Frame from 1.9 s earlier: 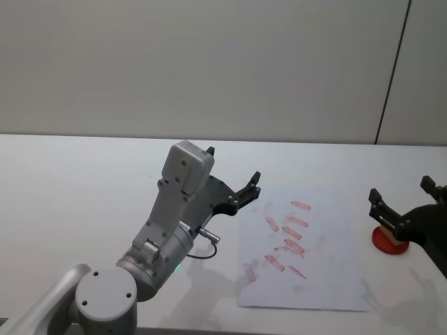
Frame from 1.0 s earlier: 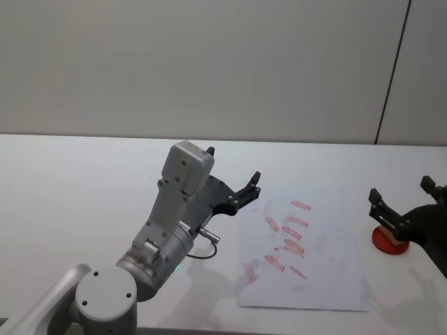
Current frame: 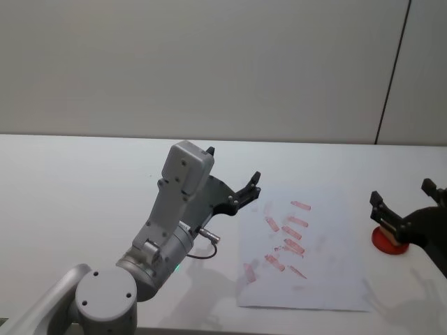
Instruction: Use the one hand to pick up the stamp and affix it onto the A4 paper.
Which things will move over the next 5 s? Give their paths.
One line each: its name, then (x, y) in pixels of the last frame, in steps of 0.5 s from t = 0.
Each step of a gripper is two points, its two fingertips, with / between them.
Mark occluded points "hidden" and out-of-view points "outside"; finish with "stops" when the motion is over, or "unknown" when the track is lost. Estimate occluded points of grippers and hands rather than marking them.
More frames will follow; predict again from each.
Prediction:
robot's right gripper: (373, 197)/(421, 184) (385, 213)/(431, 200) (403, 215)/outside (411, 216)/outside (398, 217)/(439, 207) (382, 221)/(421, 211) (374, 226)/(412, 216) (369, 226)/(407, 217) (368, 227)/(406, 217) (371, 231)/(408, 221) (374, 231)/(406, 222)

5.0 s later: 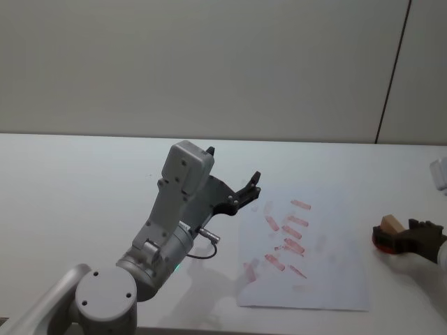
wooden stamp: (393, 230) (393, 230) (394, 229) (394, 229) (393, 232) (392, 235) (390, 224) (387, 213) (369, 209) (344, 210) (340, 212)
robot's right gripper: (374, 231)/(406, 222) (382, 229)/(398, 225) (387, 228)/(395, 226) (385, 227)/(394, 225) (383, 230)/(391, 228) (384, 235)/(392, 233) (383, 236)/(392, 234) (382, 217)/(391, 215) (362, 204)/(370, 201) (334, 214)/(342, 210) (332, 217)/(340, 213)

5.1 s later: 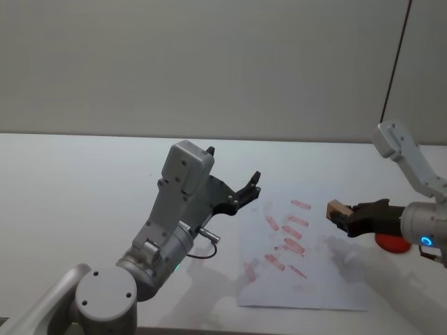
wooden stamp: (339, 213) (335, 211) (331, 213) (337, 213) (338, 216) (336, 220) (334, 225) (332, 230) (329, 231) (327, 235) (326, 239)
robot's right gripper: (333, 217)/(340, 212) (327, 215)/(334, 209) (324, 216)/(331, 211) (330, 215)/(338, 211) (332, 219)/(340, 215) (329, 222)/(338, 219) (327, 226)/(335, 223) (325, 232)/(333, 229) (322, 234)/(331, 231) (322, 237)/(330, 234) (320, 245)/(329, 241)

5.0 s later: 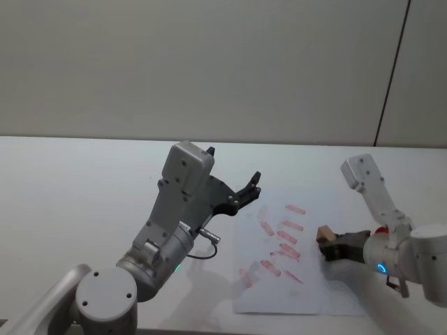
wooden stamp: (326, 239) (326, 238) (333, 227) (350, 213) (366, 199) (393, 209) (398, 213) (399, 221) (399, 224) (396, 225) (391, 229)
robot's right gripper: (320, 245)/(329, 241) (320, 245)/(328, 242) (321, 218)/(329, 215) (328, 192)/(337, 189) (359, 201)/(368, 198) (385, 211)/(394, 209) (390, 214)/(399, 212) (392, 223)/(401, 221) (392, 225)/(401, 224) (388, 227)/(397, 224) (383, 228)/(395, 225)

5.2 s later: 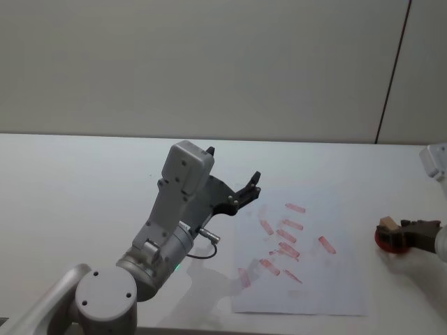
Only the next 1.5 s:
robot's right gripper: (379, 229)/(398, 224) (370, 230)/(405, 220) (361, 209)/(398, 197) (356, 191)/(393, 175)

